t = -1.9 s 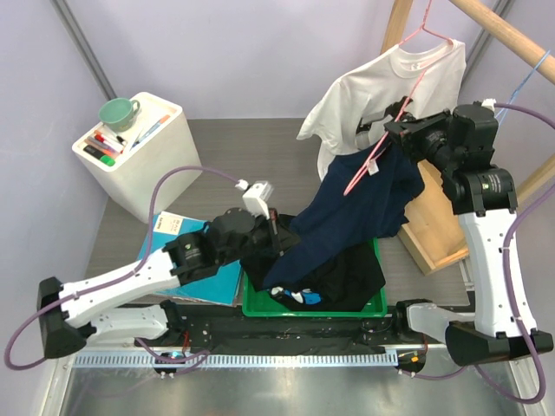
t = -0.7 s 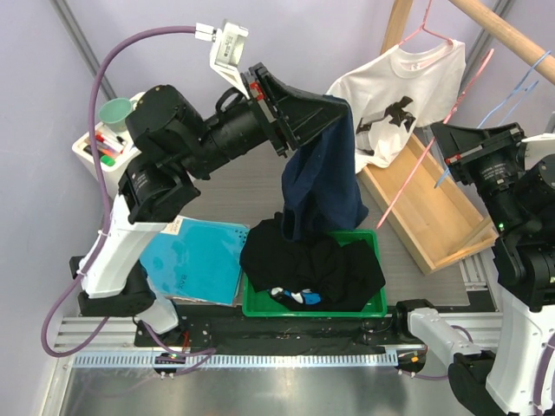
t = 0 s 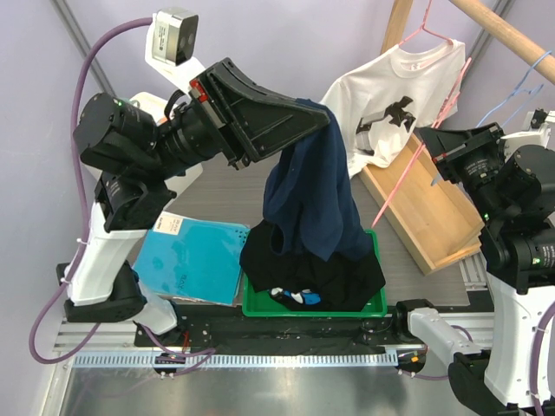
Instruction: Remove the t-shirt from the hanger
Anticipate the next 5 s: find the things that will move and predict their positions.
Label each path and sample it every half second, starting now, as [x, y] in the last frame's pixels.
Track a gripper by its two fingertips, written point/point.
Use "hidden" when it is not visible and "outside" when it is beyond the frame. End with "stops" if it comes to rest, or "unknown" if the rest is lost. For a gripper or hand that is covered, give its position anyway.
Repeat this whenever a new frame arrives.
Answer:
navy t-shirt: [316, 191] [308, 227] [297, 255] [304, 262] stops
pink wire hanger: [424, 144] [422, 146] [414, 147] [412, 148] [408, 151] [404, 153] [402, 154] [400, 156] [402, 153] [404, 143] [413, 135]
robot's left gripper: [328, 114]/[327, 115] [309, 172]/[309, 173] [272, 215]/[272, 215] [336, 207]/[337, 207] [309, 265]/[309, 265] [304, 251]/[323, 252] [319, 212]/[337, 217] [375, 217]/[393, 228] [374, 222]/[376, 223] [365, 214]/[366, 214] [373, 201]/[374, 201]
robot's right gripper: [424, 130]/[424, 131] [422, 132]/[423, 133] [415, 135]/[416, 136] [415, 135]/[415, 135] [410, 140]/[410, 141] [407, 141]/[407, 142] [403, 142]/[404, 142] [403, 142]/[403, 143] [401, 145]/[402, 146] [395, 145]/[403, 155] [383, 156]/[391, 164]

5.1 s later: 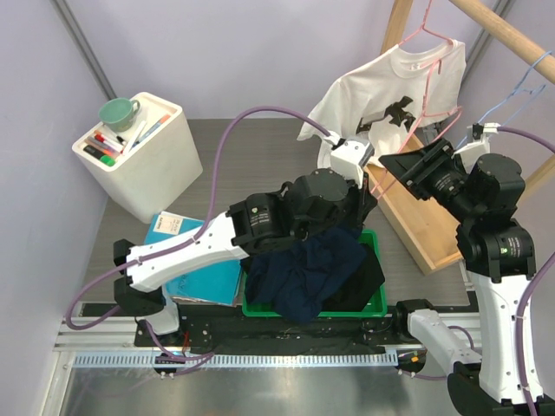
pink wire hanger: [415, 134] [419, 132] [420, 122] [442, 107] [471, 89] [475, 105] [478, 112] [486, 111] stops
robot's left gripper: [375, 200]/[376, 200] [376, 198]/[383, 201] [303, 213]/[326, 224] [278, 222]/[298, 231] [281, 225]/[303, 233] [287, 229]/[309, 237] [288, 229]/[309, 238] [287, 226]/[313, 237] [306, 141]/[338, 147] [321, 79]/[353, 86] [354, 82]/[360, 84]
robot's right gripper: [382, 157]/[389, 166] [381, 167]/[382, 168] [379, 152]/[380, 153] [398, 94]/[399, 96] [427, 92]/[427, 93] [428, 114]/[429, 116] [424, 112]/[431, 128] [429, 133]/[455, 156] [412, 140]/[436, 154] [397, 123]/[420, 137] [389, 104]/[412, 119]

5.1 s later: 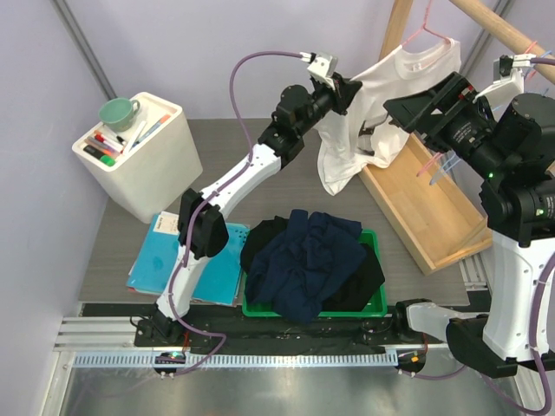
white printed t-shirt: [382, 110] [386, 111] [373, 130] [377, 144] [380, 148] [381, 146] [376, 148] [358, 157] [345, 165] [339, 170] [322, 178]
pink wire hanger: [486, 111] [484, 109] [477, 111] [477, 111] [481, 111] [476, 109] stops
pink wire hanger: [413, 59] [417, 57] [418, 72] [427, 80] [430, 80] [429, 80] [418, 82] [388, 85] [370, 91] [371, 99] [385, 105]
robot's left gripper: [358, 82]/[360, 83] [372, 83]/[372, 83] [361, 51]/[362, 52] [368, 79]/[369, 79] [369, 93]/[370, 93] [372, 105]/[373, 106] [369, 113]/[370, 113] [316, 155]/[332, 163] [322, 182]/[331, 189] [313, 197]/[313, 197] [266, 197]/[266, 198]
robot's right gripper: [387, 103]/[411, 118] [396, 95]/[421, 113] [412, 90]/[441, 112] [410, 62]/[433, 90] [420, 60]/[427, 75] [420, 59]/[421, 62] [411, 48]/[412, 50] [382, 67]/[383, 68] [362, 75]/[363, 77] [365, 82]/[365, 82] [382, 90]/[382, 91]

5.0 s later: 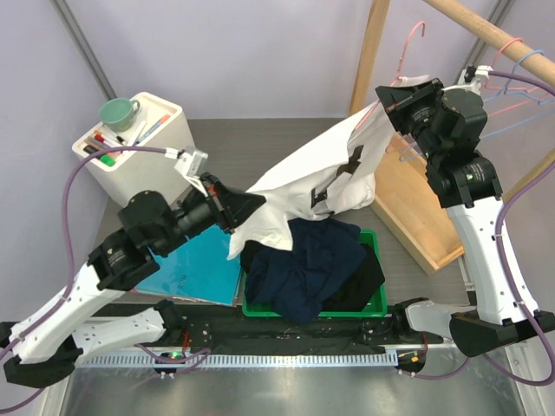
white printed t-shirt: [323, 178] [311, 187] [319, 192] [319, 192] [315, 188] [292, 174] [283, 178] [275, 196] [260, 212] [299, 230] [300, 234]
pink wire hanger: [387, 104] [370, 111] [364, 114] [360, 114] [368, 116] [379, 117] [381, 116] [382, 117] [382, 121] [386, 123] [391, 124]
robot's left gripper: [266, 197]/[266, 198] [241, 208]/[242, 209] [267, 201]/[268, 201] [255, 219]/[256, 219] [290, 172]/[290, 172] [289, 114]/[290, 114] [306, 94]/[306, 94] [286, 95]/[285, 95] [257, 117]/[256, 117] [364, 108]/[364, 108] [333, 138]/[333, 138]
robot's right gripper: [382, 90]/[382, 91] [375, 94]/[375, 95] [368, 98]/[368, 99] [364, 98]/[364, 99] [363, 98]/[362, 99] [385, 95]/[384, 95] [380, 99]/[380, 100] [381, 101]/[381, 102] [380, 105]/[380, 106] [385, 106]/[385, 106] [391, 107]/[391, 107]

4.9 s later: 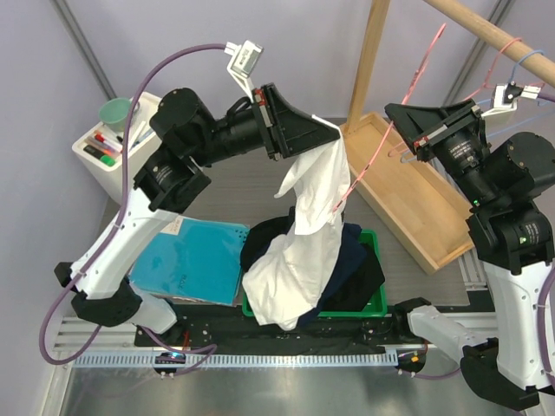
white printed t-shirt: [301, 234] [297, 232] [300, 234] [297, 256] [295, 269] stops
pink wire hanger: [390, 124] [394, 123] [399, 122] [392, 124] [387, 126] [378, 127] [370, 131] [369, 135] [372, 142] [367, 143] [364, 142]
robot's left gripper: [339, 131]/[340, 131] [318, 113]/[319, 113] [323, 123]/[324, 123] [305, 220]/[305, 220] [291, 277]/[291, 277] [269, 253]/[288, 261] [291, 181]/[312, 198] [335, 184]/[350, 193] [340, 190]/[341, 190] [335, 166]/[336, 166] [335, 167]/[337, 168]
robot's right gripper: [390, 107]/[390, 107] [394, 105]/[395, 106] [398, 104]/[399, 104] [393, 107]/[393, 107] [384, 111]/[384, 112] [377, 112]/[378, 113] [366, 118]/[366, 118] [366, 123]/[367, 124] [363, 127]/[366, 134] [338, 144]/[346, 154] [333, 155]/[333, 155]

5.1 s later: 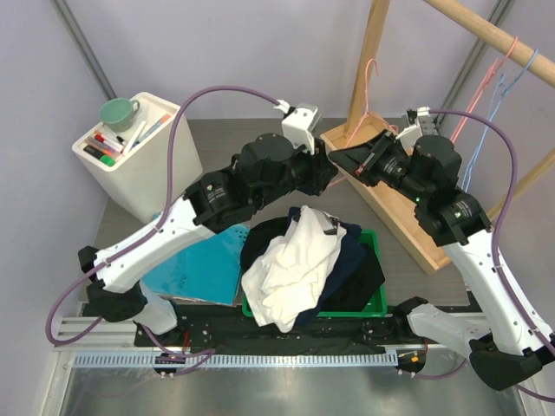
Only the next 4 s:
pink wire hanger: [364, 142] [386, 100] [415, 75] [429, 84] [439, 95] [444, 94] [439, 94] [443, 90] [438, 88]
robot's left gripper: [330, 167]/[338, 170] [263, 204]/[285, 211] [260, 226]/[280, 232] [262, 228]/[282, 234] [260, 232]/[281, 239] [256, 235]/[276, 242] [259, 237]/[279, 243] [258, 244]/[277, 250] [251, 263]/[262, 270]
robot's right gripper: [333, 155]/[333, 155] [343, 115]/[343, 116] [378, 81]/[378, 82] [389, 93]/[390, 94] [397, 106]/[399, 109] [383, 136]/[402, 151] [349, 183]/[376, 182] [300, 232]/[327, 223] [307, 242]/[330, 243]

